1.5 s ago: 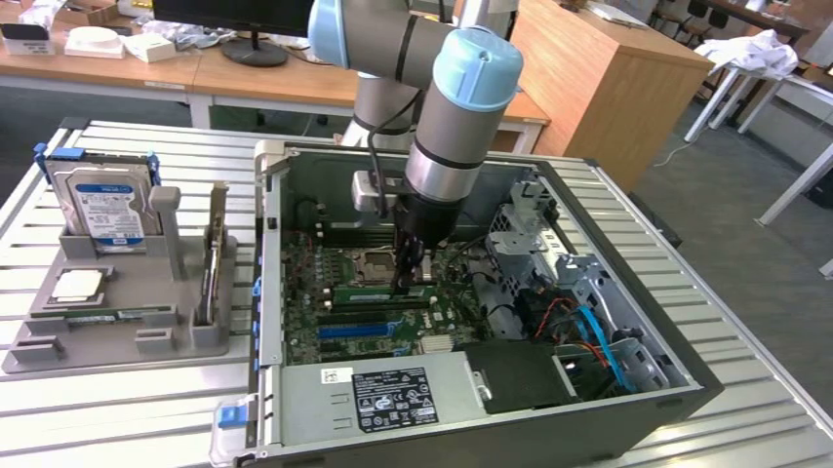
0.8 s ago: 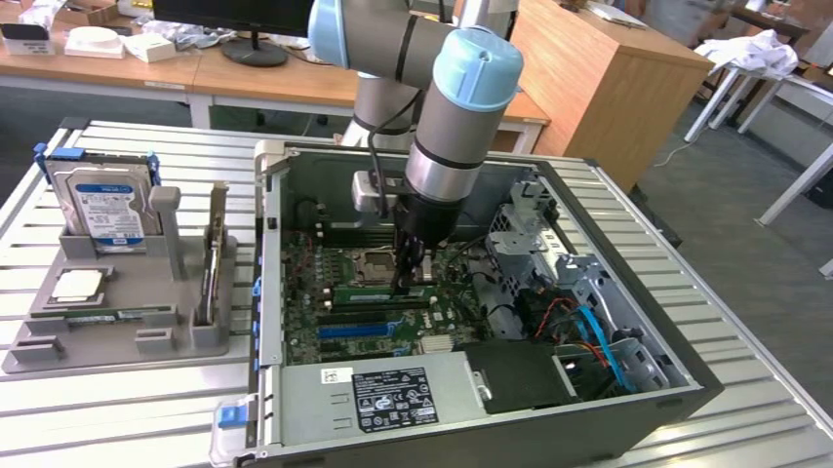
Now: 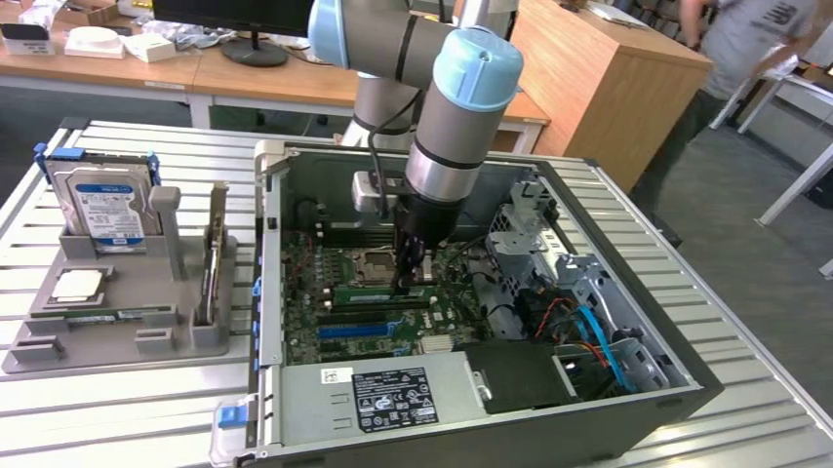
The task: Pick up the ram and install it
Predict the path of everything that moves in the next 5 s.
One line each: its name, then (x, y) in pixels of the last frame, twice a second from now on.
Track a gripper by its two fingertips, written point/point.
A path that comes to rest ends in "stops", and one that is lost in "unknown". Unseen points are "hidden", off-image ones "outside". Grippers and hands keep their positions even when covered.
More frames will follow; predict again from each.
gripper: (398, 292)/(399, 293) (398, 292)/(398, 293) (398, 293)/(398, 294) (398, 294)/(398, 295) (398, 294)/(398, 295) (397, 292)/(398, 297) (397, 290)/(399, 299) (397, 289)/(399, 298) (398, 284)/(401, 292) (401, 277)/(403, 285) (403, 270)/(405, 278)

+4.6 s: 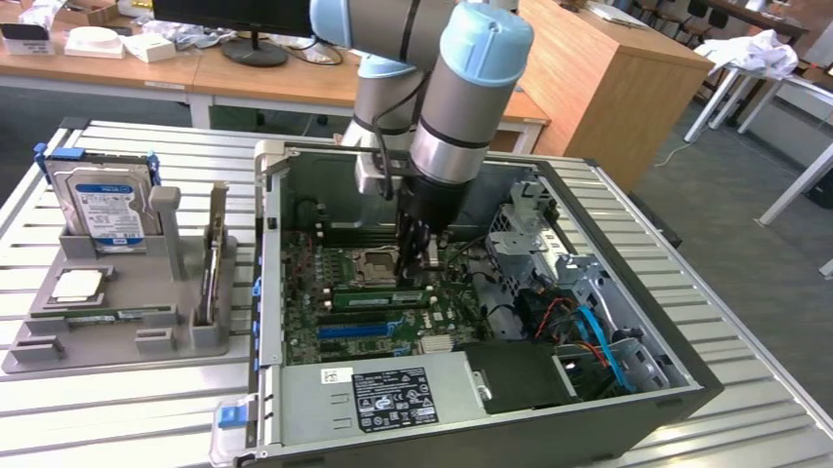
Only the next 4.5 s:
gripper: (401, 275)/(403, 284) (403, 268)/(405, 277) (405, 260)/(408, 269) (408, 252)/(410, 261) (410, 243)/(413, 252) (413, 235)/(416, 244) (415, 228)/(418, 237) stops

